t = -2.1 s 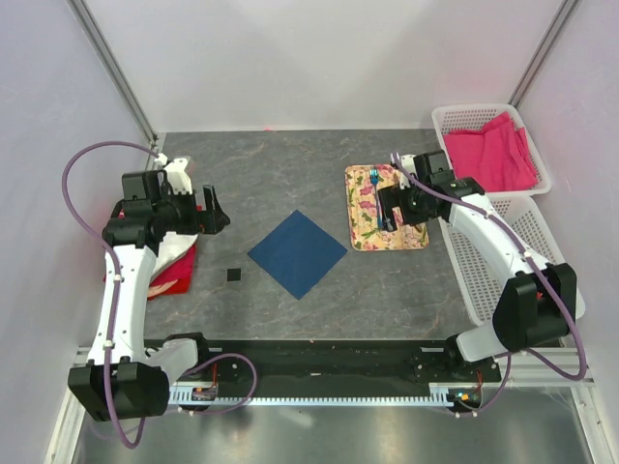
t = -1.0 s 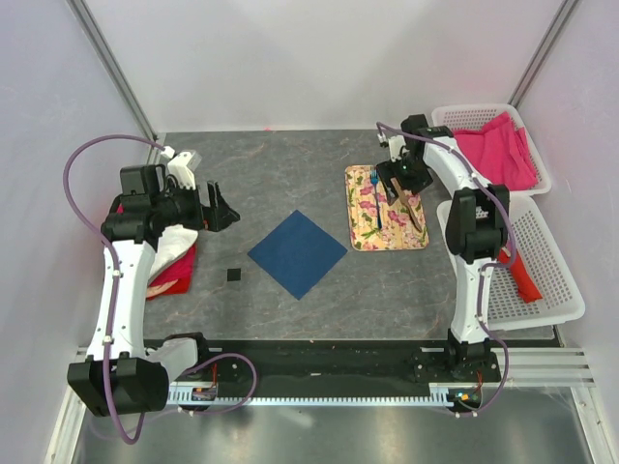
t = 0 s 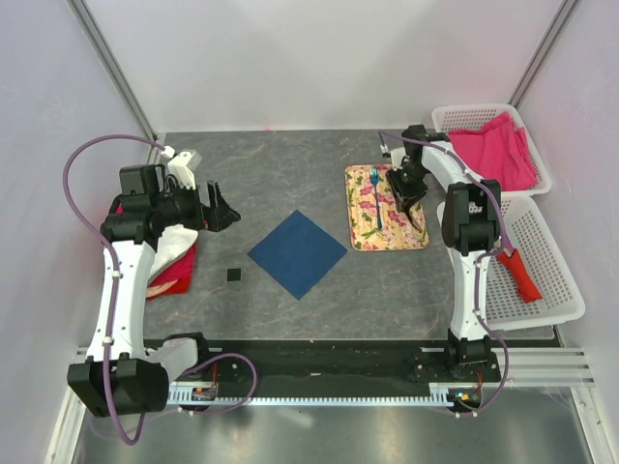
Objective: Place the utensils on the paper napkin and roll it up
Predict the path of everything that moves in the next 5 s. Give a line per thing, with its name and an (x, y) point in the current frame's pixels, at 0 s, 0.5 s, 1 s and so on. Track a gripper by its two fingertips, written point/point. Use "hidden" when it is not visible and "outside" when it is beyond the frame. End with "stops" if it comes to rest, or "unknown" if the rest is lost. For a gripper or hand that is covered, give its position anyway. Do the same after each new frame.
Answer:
copper-coloured knife: (407, 205) (399, 213) (396, 213) (379, 212) (343, 213) (320, 222) (298, 232) stops
robot's left gripper: (213, 212)/(239, 215) (213, 210)/(239, 214) (213, 209)/(239, 213) (214, 209)/(239, 212) (213, 211)/(238, 212) (212, 215)/(238, 215) (213, 219)/(239, 219) (213, 219)/(239, 219) (213, 219)/(239, 219) (213, 215)/(239, 217) (205, 192)/(233, 199)
robot's right gripper: (398, 211)/(406, 208) (397, 220)/(402, 218) (398, 219)/(398, 219) (395, 211)/(395, 211) (349, 220)/(349, 220) (300, 228)/(300, 228) (297, 235)/(297, 235) (300, 238)/(300, 238) (294, 236)/(300, 237) (288, 218)/(306, 216) (370, 189)/(380, 188)

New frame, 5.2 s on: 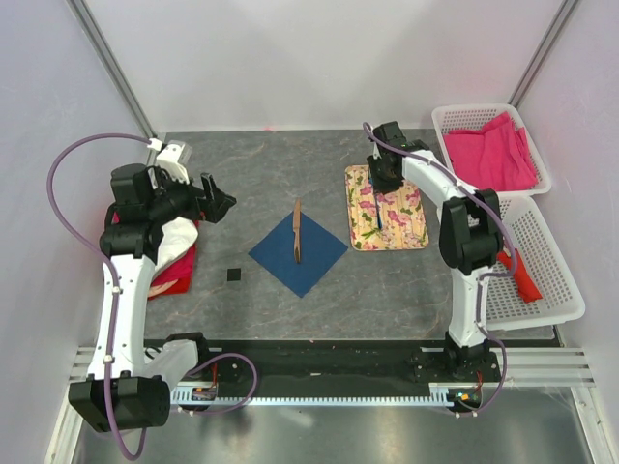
blue fork: (376, 199) (376, 199) (376, 201) (372, 202) (373, 203) (373, 203) (373, 203) (370, 201) (340, 210) (313, 227) (308, 231)
robot's left gripper: (206, 192)/(234, 198) (208, 197)/(235, 203) (208, 198)/(236, 203) (206, 198)/(234, 203) (207, 199)/(235, 203) (208, 200)/(235, 204) (207, 201)/(235, 205) (207, 201)/(235, 204) (208, 202)/(235, 204) (209, 206)/(236, 207) (211, 208)/(237, 209)
robot's right gripper: (376, 194)/(382, 193) (373, 192)/(379, 191) (374, 194)/(374, 194) (362, 176)/(362, 176) (363, 194)/(372, 193) (367, 195)/(373, 194) (370, 195)/(370, 195) (368, 195)/(368, 195) (350, 194)/(350, 194) (312, 214)/(312, 214) (306, 219)/(306, 219)

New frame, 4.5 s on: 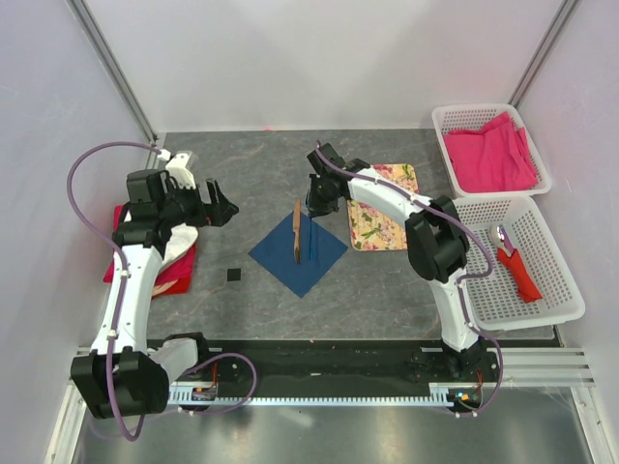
robot's left gripper: (210, 207)/(237, 208) (211, 208)/(237, 209) (211, 209)/(238, 210) (212, 209)/(238, 210) (213, 209)/(239, 212) (266, 255)/(271, 281) (298, 302)/(296, 313) (304, 288)/(302, 298) (306, 284)/(305, 294) (305, 287)/(303, 297) (302, 290)/(301, 299)
robot's right gripper: (311, 215)/(311, 215) (305, 219)/(305, 219) (302, 220)/(302, 220) (302, 221)/(302, 221) (299, 220)/(303, 221) (293, 197)/(311, 197) (323, 221)/(335, 223) stops

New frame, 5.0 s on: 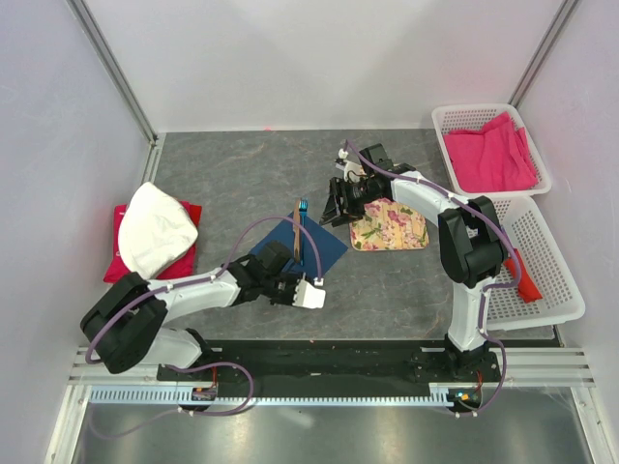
robot's left gripper: (302, 290)/(300, 299) (302, 295)/(302, 295) (309, 281)/(309, 281) (306, 262)/(306, 262) (308, 256)/(308, 256) (304, 256)/(304, 256) (305, 255)/(305, 255) (292, 242)/(296, 255) (291, 268)/(293, 272) (289, 275)/(291, 278) (291, 270)/(293, 272)
robot's right gripper: (321, 223)/(332, 224) (322, 222)/(333, 223) (322, 222)/(333, 224) (328, 236)/(332, 237) (326, 251)/(326, 251) (317, 266)/(318, 266) (315, 274)/(315, 274) stops

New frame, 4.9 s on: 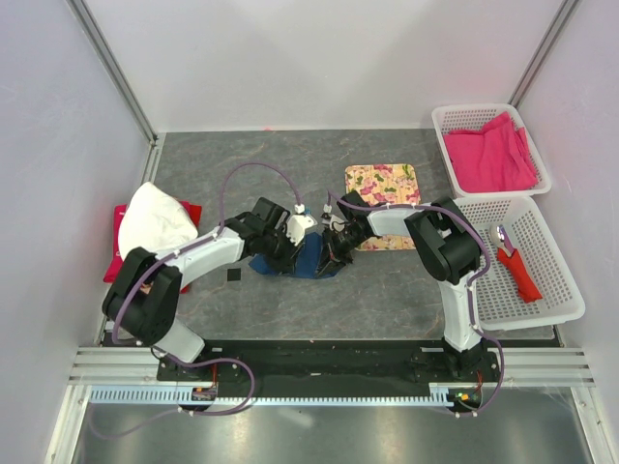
robot's left gripper: (293, 269)/(294, 271) (283, 270)/(285, 272) (283, 270)/(283, 271) (283, 270)/(283, 270) (283, 270)/(283, 270) (283, 269)/(283, 269) (283, 269)/(283, 269) (284, 264)/(284, 264) (291, 272)/(291, 272) (285, 274)/(285, 274) (275, 272)/(275, 272)
robot's right gripper: (316, 276)/(316, 276) (316, 276)/(316, 276) (316, 271)/(316, 271) (321, 274)/(321, 274) (331, 273)/(331, 273) (312, 267)/(312, 267) (308, 272)/(308, 272) stops

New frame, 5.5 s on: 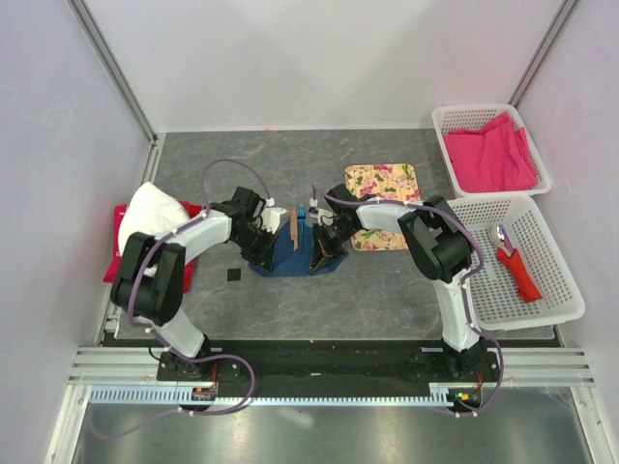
robot's left gripper: (272, 270)/(272, 270) (296, 252)/(297, 252) stops
robot's right gripper: (311, 271)/(311, 271) (312, 269)/(312, 269) (312, 269)/(312, 269) (317, 268)/(317, 268) (326, 267)/(326, 267) (327, 241)/(343, 241) (325, 242)/(346, 240) (317, 246)/(337, 247) (317, 248)/(326, 250) (313, 247)/(314, 248) (307, 257)/(307, 257)

